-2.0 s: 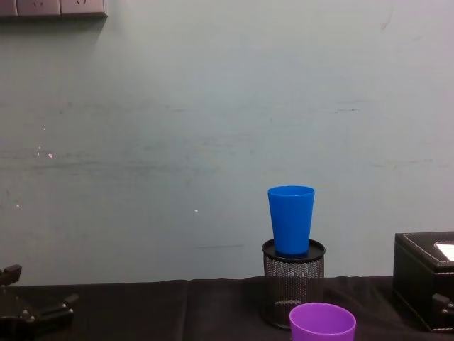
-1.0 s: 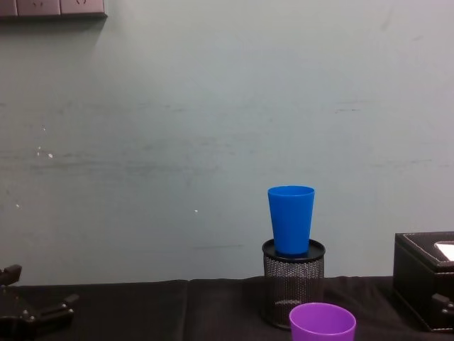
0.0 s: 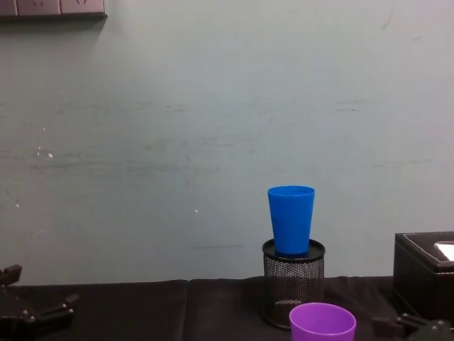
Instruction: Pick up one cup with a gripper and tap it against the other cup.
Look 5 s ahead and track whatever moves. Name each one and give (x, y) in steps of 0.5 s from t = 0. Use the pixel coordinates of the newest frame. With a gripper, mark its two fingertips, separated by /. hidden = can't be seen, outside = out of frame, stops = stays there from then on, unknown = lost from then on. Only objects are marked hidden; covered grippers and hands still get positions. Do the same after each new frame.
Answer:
purple plastic cup: (322, 340) (322, 340) (320, 340) (314, 328) (320, 266) stops
robot's right gripper: outside/(375, 325) outside/(341, 327) outside/(323, 320) (284, 329)/(313, 306) (286, 255)/(317, 237) stops

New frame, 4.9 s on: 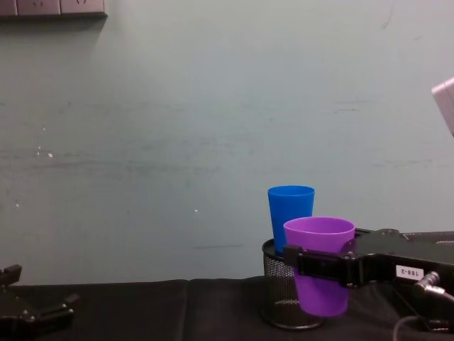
purple plastic cup: (320, 266) (320, 266) (320, 266) (320, 266) (320, 266) (320, 266) (320, 266) (320, 266) (315, 262) (304, 244) (297, 230)
robot's right gripper: (286, 254)/(318, 237) (286, 254)/(318, 237) (286, 254)/(318, 237) (286, 254)/(318, 237) (286, 254)/(318, 237) (286, 254)/(318, 237) (286, 254)/(318, 237) (286, 254)/(318, 237) (280, 254)/(312, 238) (275, 233)/(306, 226) (269, 214)/(298, 212)

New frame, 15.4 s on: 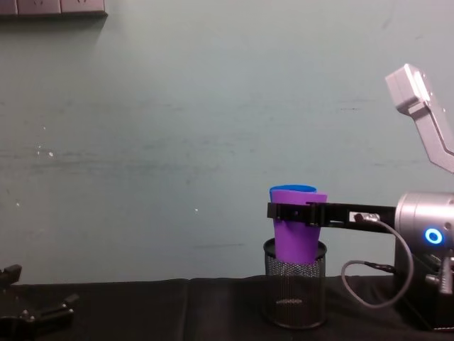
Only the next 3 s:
purple plastic cup: (299, 226) (307, 278) (307, 322) (306, 340) stops
robot's right gripper: (270, 211)/(300, 210) (279, 249)/(312, 237) (274, 326)/(307, 306) (270, 335)/(310, 310) (349, 237)/(400, 226) (414, 269)/outside (414, 267)/outside

